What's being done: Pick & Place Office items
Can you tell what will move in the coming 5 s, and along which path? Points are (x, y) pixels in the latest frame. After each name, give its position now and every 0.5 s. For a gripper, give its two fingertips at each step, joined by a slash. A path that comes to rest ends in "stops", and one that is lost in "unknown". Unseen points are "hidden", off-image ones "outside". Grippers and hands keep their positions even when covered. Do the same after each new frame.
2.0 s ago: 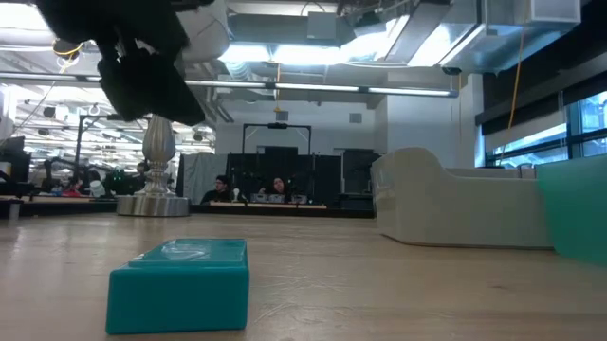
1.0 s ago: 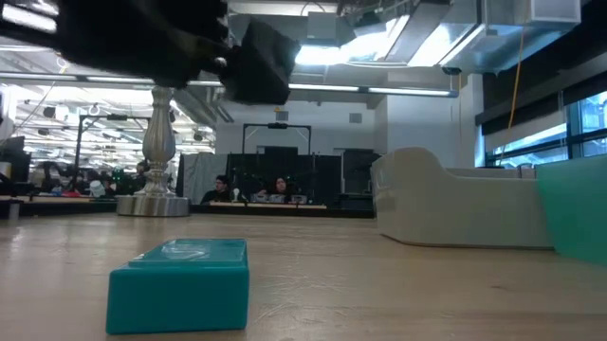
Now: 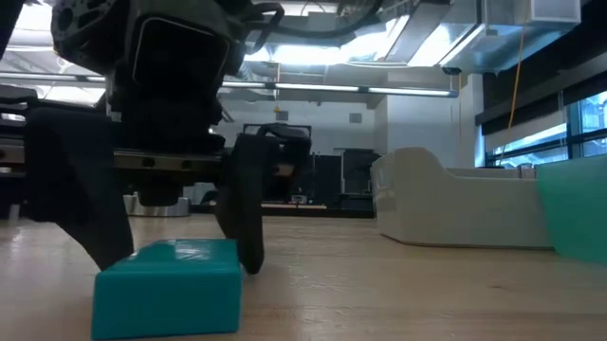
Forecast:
teal plastic box: (170, 287) (311, 206) (362, 6) hidden hidden hidden hidden hidden hidden hidden hidden
robot's left gripper: (258, 285)/(143, 306) (294, 225)/(249, 233) (343, 36)/(346, 22) outside outside outside outside outside outside outside outside

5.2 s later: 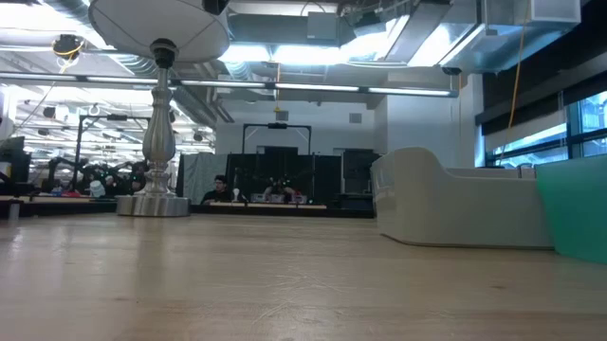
robot's left gripper: outside outside outside outside outside outside outside (198, 15)/outside outside outside outside
robot's right gripper: outside outside outside (562, 56)/(530, 65) (514, 70)/(490, 75) (496, 72)/(474, 79) (490, 72)/(469, 79) outside/(369, 27) outside outside outside

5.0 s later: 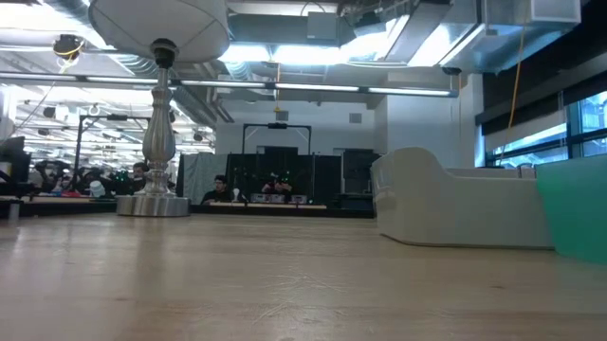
red box: hidden hidden hidden hidden (442, 7) (490, 98) (504, 147) (508, 181) (508, 188) stops
robot's right gripper: outside outside outside outside outside (472, 91)/(472, 98) (519, 170)/(521, 169) (498, 168)/(504, 169) (446, 81)/(448, 92) outside outside

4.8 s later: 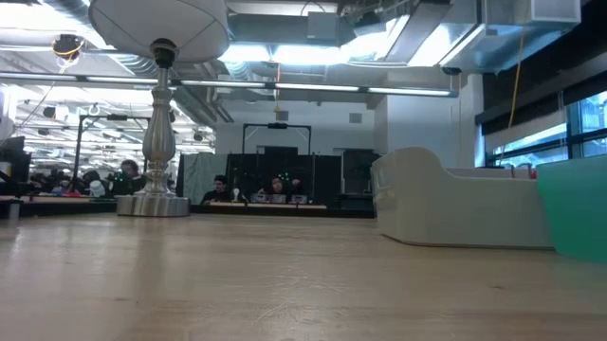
robot's left gripper: outside outside outside outside outside outside outside outside outside (136, 51)/(119, 14) (133, 108)/(132, 84)
robot's right gripper: outside outside outside/(477, 18) (490, 14)/(476, 55) (490, 48)/(477, 88) (493, 80)/(482, 118) (485, 106)/(485, 142) (497, 106)/(496, 147) (487, 113)/(488, 148) stops

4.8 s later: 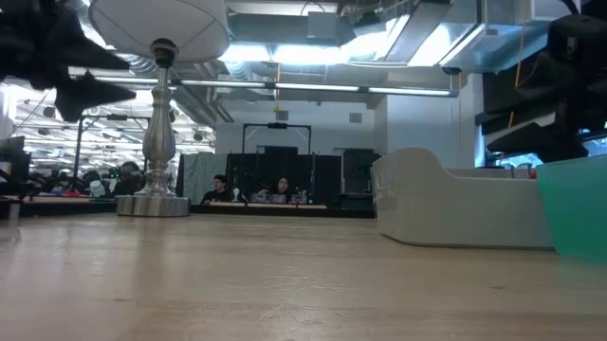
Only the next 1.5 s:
robot's left gripper: (136, 93)/(131, 67) (134, 107)/(137, 90) stops
robot's right gripper: (487, 112)/(488, 148) (476, 117)/(481, 143) (501, 119)/(493, 151) (538, 116)/(518, 156)

